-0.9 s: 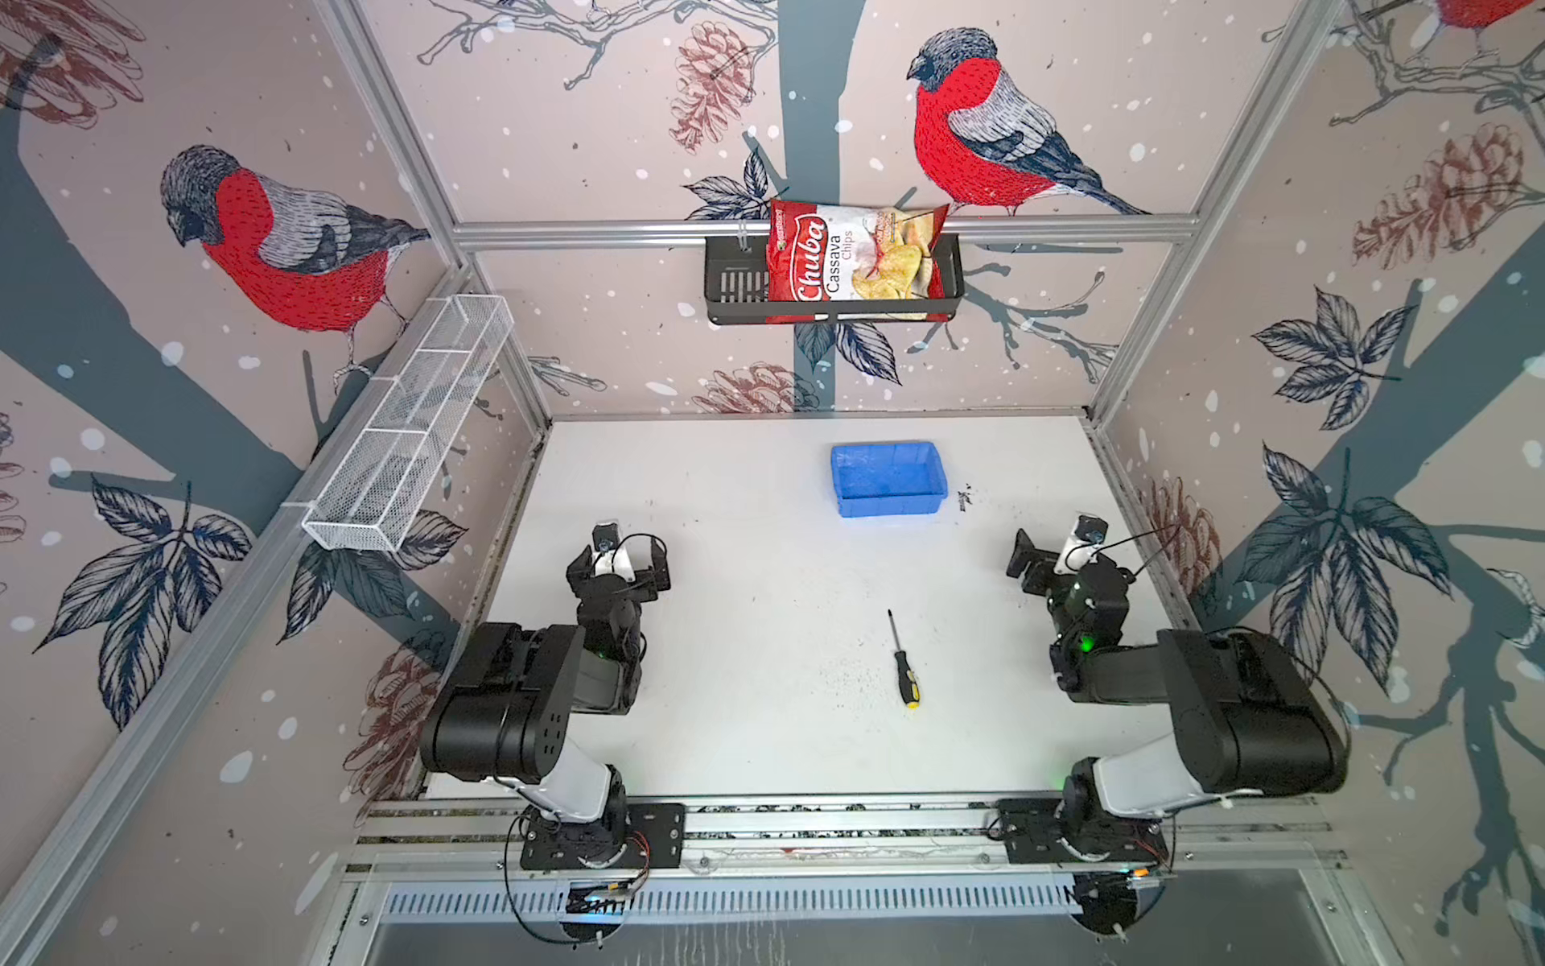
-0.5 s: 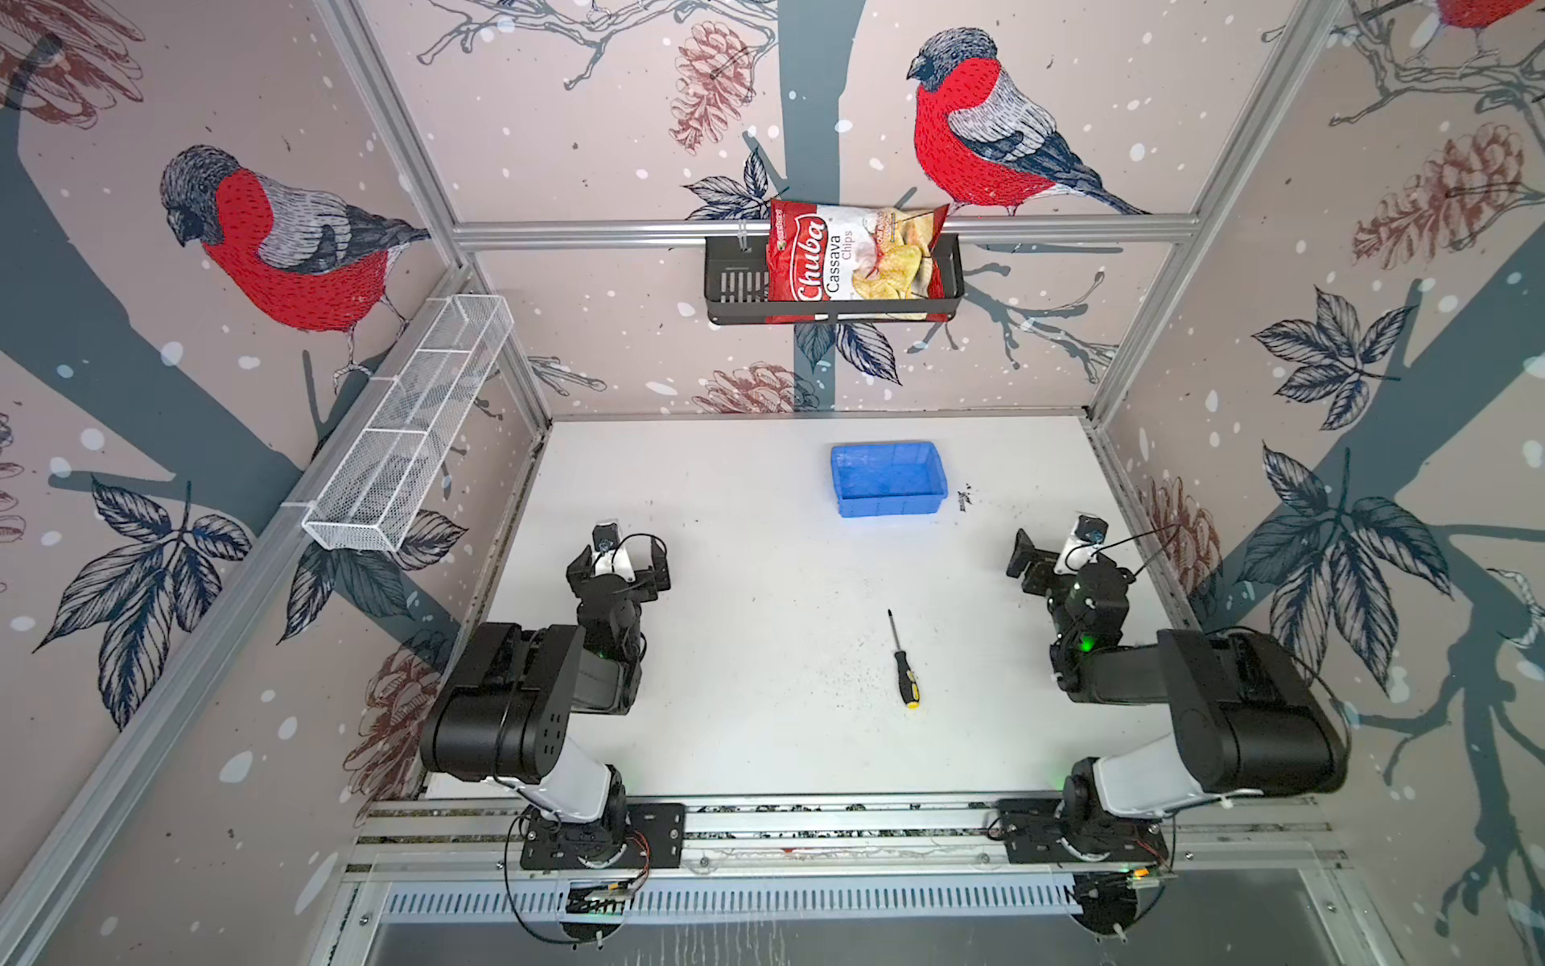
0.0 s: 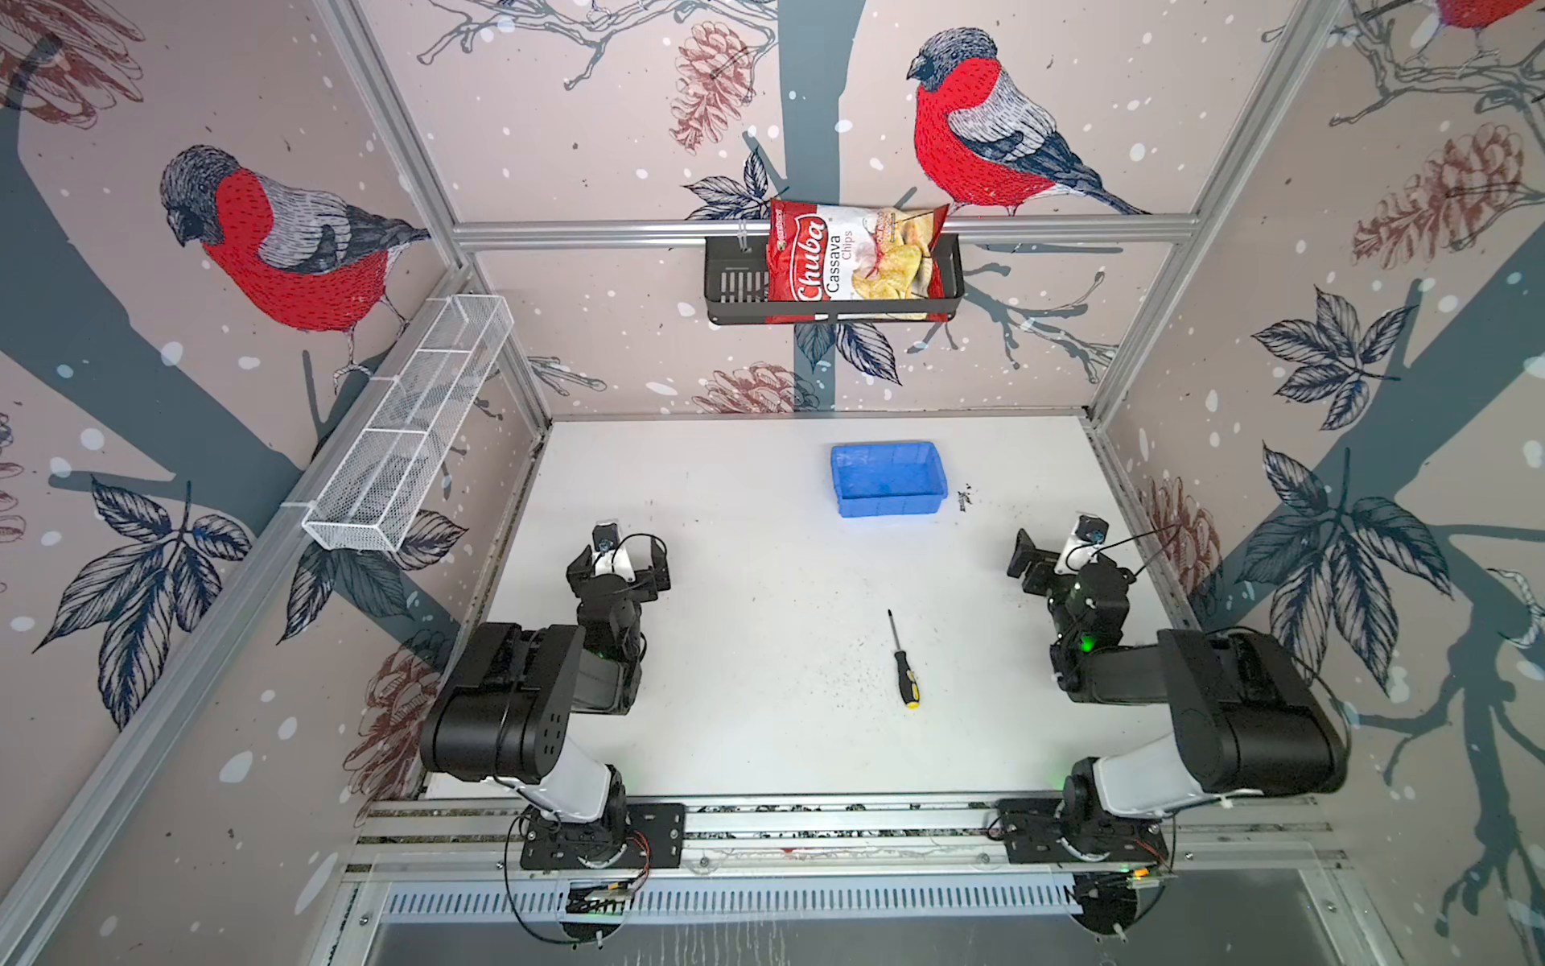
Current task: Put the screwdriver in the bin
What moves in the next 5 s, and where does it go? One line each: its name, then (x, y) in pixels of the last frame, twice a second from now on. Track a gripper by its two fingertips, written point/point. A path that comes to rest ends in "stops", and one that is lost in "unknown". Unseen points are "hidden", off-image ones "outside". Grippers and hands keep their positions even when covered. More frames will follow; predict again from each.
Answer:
black and yellow screwdriver: (903, 662) (903, 662) (903, 662) (903, 662) (903, 662) (903, 662) (903, 662) (908, 661) (909, 642) (899, 595) (905, 536)
left gripper: (591, 543)/(659, 539) (599, 537)/(664, 535) (646, 511)/(710, 529) (699, 532)/(750, 574) (718, 554)/(760, 609) (726, 562)/(765, 622) (727, 565)/(763, 625) (729, 570)/(763, 630) (734, 564)/(768, 627) (742, 548)/(776, 611) (763, 509)/(792, 573)
right gripper: (1021, 529)/(1084, 541) (1022, 523)/(1085, 535) (1003, 507)/(1065, 514) (941, 548)/(997, 544) (892, 620)/(936, 613) (877, 641)/(916, 634) (885, 645)/(911, 639) (896, 644)/(908, 641) (900, 625)/(912, 623) (894, 574)/(906, 576) (910, 522)/(919, 527)

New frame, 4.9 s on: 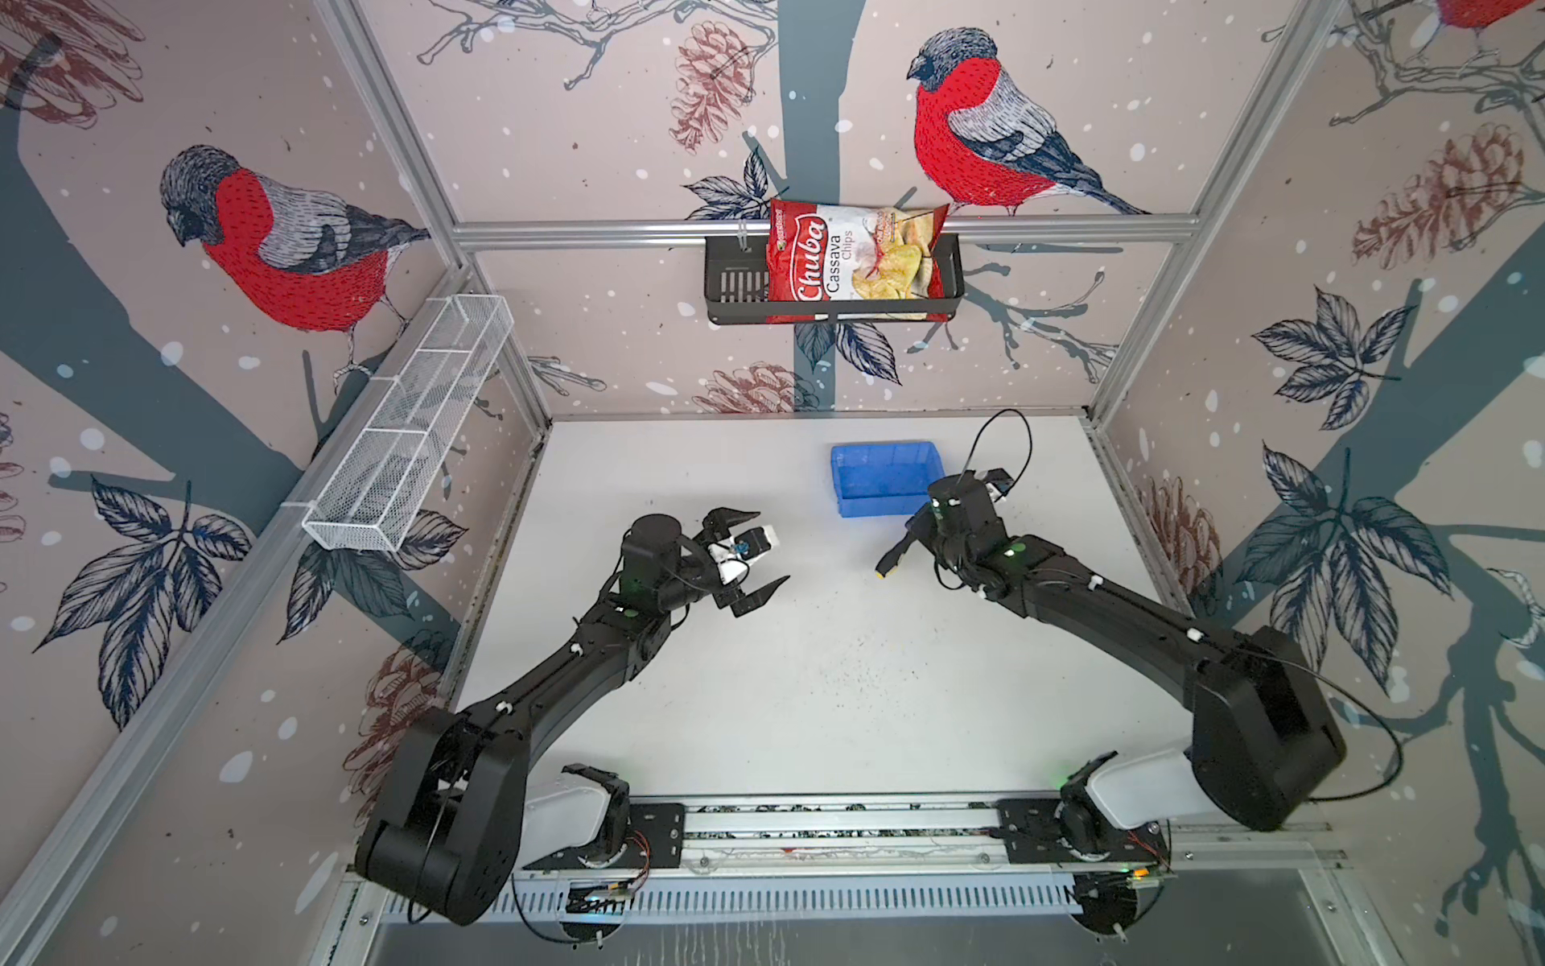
black and yellow screwdriver: (905, 543) (902, 493) (898, 477) (885, 485) stops
left gripper: (760, 512)/(789, 577) (779, 491)/(807, 551) (789, 495)/(815, 557) (796, 506)/(820, 569) (797, 509)/(821, 572) (748, 508)/(790, 558) (686, 509)/(744, 538) (627, 536)/(694, 542) (601, 542)/(670, 540) stops
right gripper: (910, 529)/(920, 534) (910, 484)/(916, 491) (905, 469)/(908, 479) (887, 480)/(890, 489) (884, 483)/(888, 492) (890, 464)/(908, 456) (919, 465)/(961, 468) (988, 499)/(1043, 515) (1037, 527)/(1095, 548) stops

